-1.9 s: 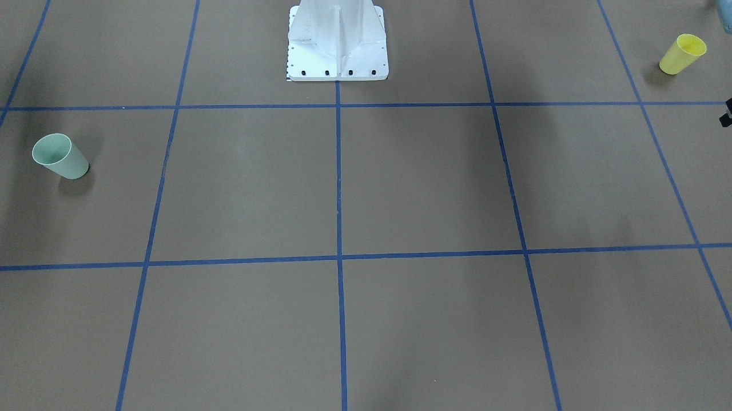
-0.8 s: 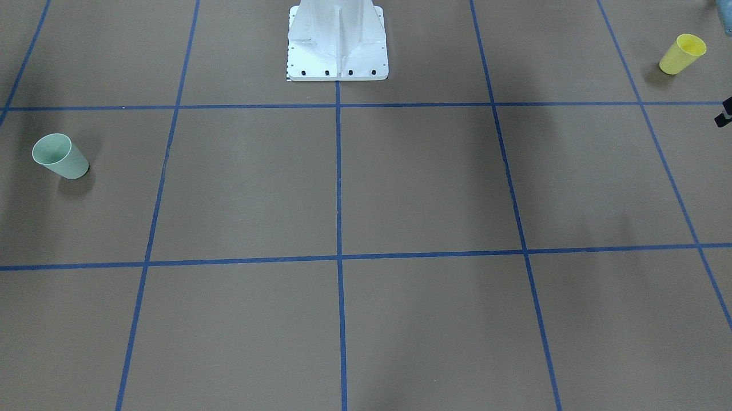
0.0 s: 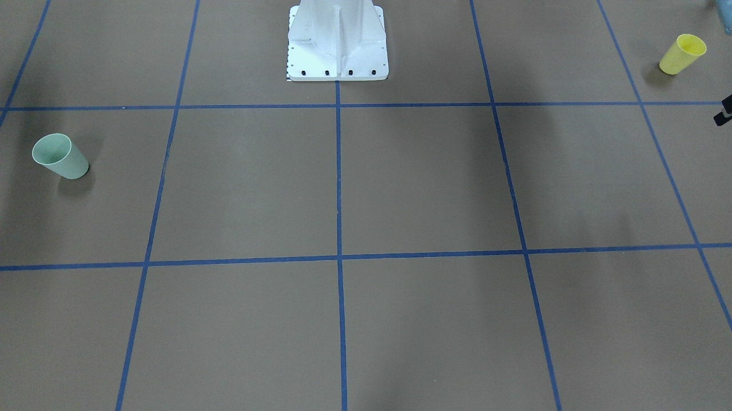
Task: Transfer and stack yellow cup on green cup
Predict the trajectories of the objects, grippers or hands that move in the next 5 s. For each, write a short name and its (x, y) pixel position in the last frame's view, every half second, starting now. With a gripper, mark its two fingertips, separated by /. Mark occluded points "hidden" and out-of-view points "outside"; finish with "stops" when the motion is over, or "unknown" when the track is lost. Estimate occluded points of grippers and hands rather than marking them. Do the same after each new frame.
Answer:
robot's left gripper: outside/(717, 122) outside/(712, 125) (719, 134)/(683, 142) (700, 141)/(675, 166) (679, 121)/(670, 156) (670, 80)/(676, 115) (668, 59)/(687, 88) (660, 58)/(682, 82) (668, 58)/(691, 80) (658, 47)/(681, 69) (669, 37)/(691, 59)

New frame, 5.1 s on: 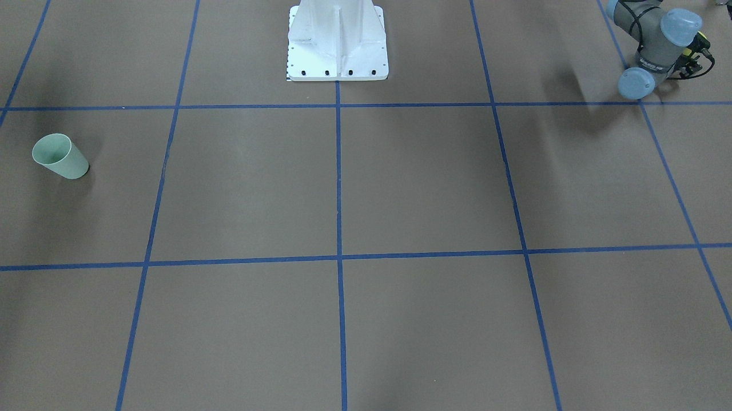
yellow cup: (682, 55) (697, 41) (712, 28) (721, 63) (728, 111) (680, 163) (595, 220) (468, 253) (379, 248) (344, 222) (348, 192)
robot's left gripper: (670, 37)/(693, 58) (666, 40)/(688, 60) (690, 28)/(706, 45) outside outside (710, 177)/(699, 199) (606, 247)/(575, 259) (469, 286)/(431, 282) (385, 272)/(350, 258) (352, 246)/(326, 225) (359, 215)/(336, 193)
robot's right gripper: outside outside outside outside outside outside (12, 182)/outside (92, 196)/(36, 215) (195, 183)/(142, 199) (269, 170)/(218, 185) (290, 162)/(241, 177)

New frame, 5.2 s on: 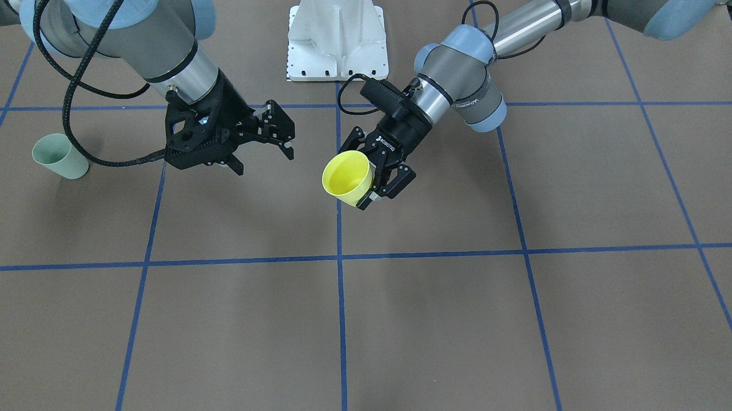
yellow cup: (350, 178) (338, 162) (327, 145) (318, 132) (316, 129) (314, 126) (279, 138) (234, 154) (166, 149) (95, 141) (29, 134)
robot's left gripper: (357, 205)/(335, 183) (337, 178)/(322, 154) (328, 167)/(313, 143) (323, 161)/(309, 137) (317, 157)/(304, 133) (315, 155)/(302, 131) (317, 154)/(302, 127) (324, 150)/(302, 117) (331, 153)/(306, 119) (345, 172)/(314, 141) (352, 182)/(319, 153)
robot's right gripper: (294, 158)/(247, 173) (300, 146)/(257, 161) (306, 137)/(266, 152) (309, 133)/(273, 148) (309, 133)/(280, 146) (307, 132)/(287, 141) (294, 137)/(290, 138) (219, 162)/(217, 163) (90, 162)/(88, 162) (8, 138)/(6, 137) outside

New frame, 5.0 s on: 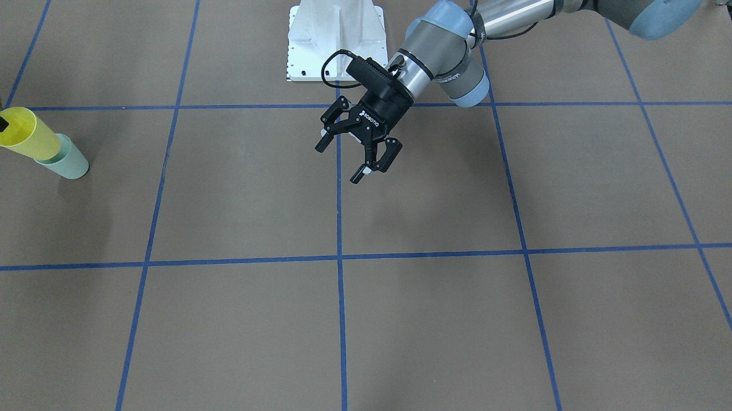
yellow cup: (29, 134) (30, 134) (31, 134) (34, 136) (41, 143) (54, 151) stops
robot's left gripper: (352, 182)/(319, 152) (353, 183)/(320, 154) (353, 184)/(321, 155) (353, 184)/(320, 155) (353, 183)/(320, 155) (393, 201)/(355, 178) (502, 246)/(458, 232) (632, 270)/(580, 263) outside/(690, 237) outside outside
robot's right gripper: outside (7, 125)/(5, 125) (5, 128)/(3, 127) (5, 131)/(4, 130) (8, 135)/(6, 134) (20, 136)/outside outside outside outside outside outside

